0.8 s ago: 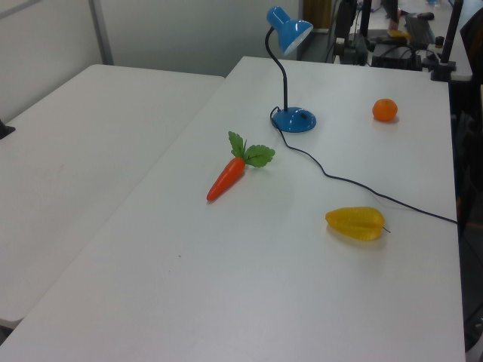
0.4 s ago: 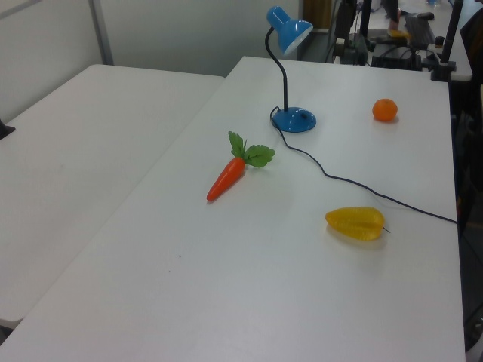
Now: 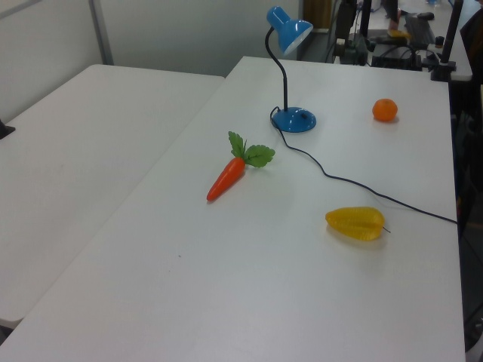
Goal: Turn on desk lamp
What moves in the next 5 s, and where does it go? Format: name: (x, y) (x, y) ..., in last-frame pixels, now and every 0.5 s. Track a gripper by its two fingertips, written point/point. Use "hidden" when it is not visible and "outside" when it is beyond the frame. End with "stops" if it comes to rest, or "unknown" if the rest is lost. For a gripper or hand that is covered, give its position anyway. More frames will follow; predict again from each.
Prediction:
gripper: (342, 45)/(338, 55) (339, 50)/(339, 58) (339, 56)/(339, 56) (342, 60)/(342, 60) (330, 62)/(330, 62) (326, 66)/(326, 66) (319, 80)/(319, 80) (312, 97)/(312, 97) (306, 107)/(305, 107) (303, 113)/(303, 113) (302, 112)/(302, 112)

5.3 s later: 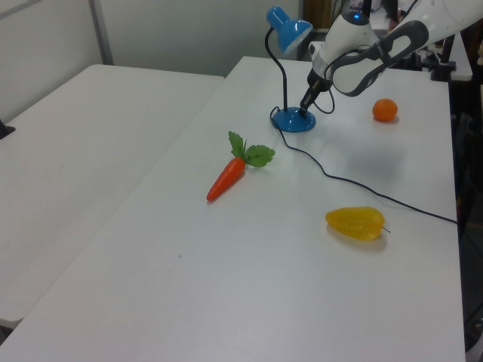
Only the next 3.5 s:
gripper: (302, 112)/(302, 112) (301, 112)/(301, 112) (304, 105)/(304, 105) (315, 110)/(314, 110) (331, 100)/(326, 107) (336, 74)/(326, 89) (347, 46)/(337, 61) (354, 43)/(344, 55)

